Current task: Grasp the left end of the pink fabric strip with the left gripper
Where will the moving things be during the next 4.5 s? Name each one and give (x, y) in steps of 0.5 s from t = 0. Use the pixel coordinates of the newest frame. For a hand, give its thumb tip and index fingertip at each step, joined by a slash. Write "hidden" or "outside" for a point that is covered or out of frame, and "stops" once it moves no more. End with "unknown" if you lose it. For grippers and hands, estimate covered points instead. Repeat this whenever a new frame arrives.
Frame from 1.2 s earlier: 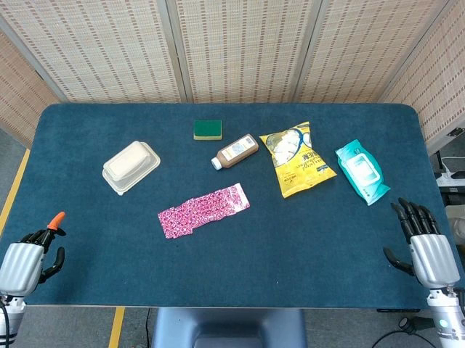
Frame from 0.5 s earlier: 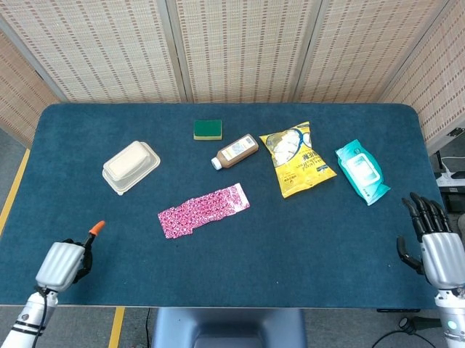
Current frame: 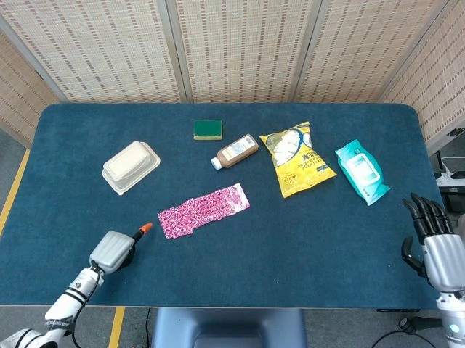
pink patterned card: (169, 223) (169, 223) (168, 223) (156, 224) (128, 237) (107, 254) (107, 254) (107, 254) hidden (107, 254)
pink patterned card: (172, 224) (172, 224) (172, 224) (172, 224) (172, 224) (172, 224) (171, 224) (158, 220) (136, 216) (124, 217)
left robot hand: (134, 246)/(151, 225) (148, 243)/(164, 221) (156, 245)/(171, 224) (145, 247)/(159, 227) (121, 252)/(133, 233) (120, 249)/(131, 231) (154, 244)/(169, 222) (143, 241)/(156, 220) (125, 234)/(134, 214) (116, 231)/(122, 212)

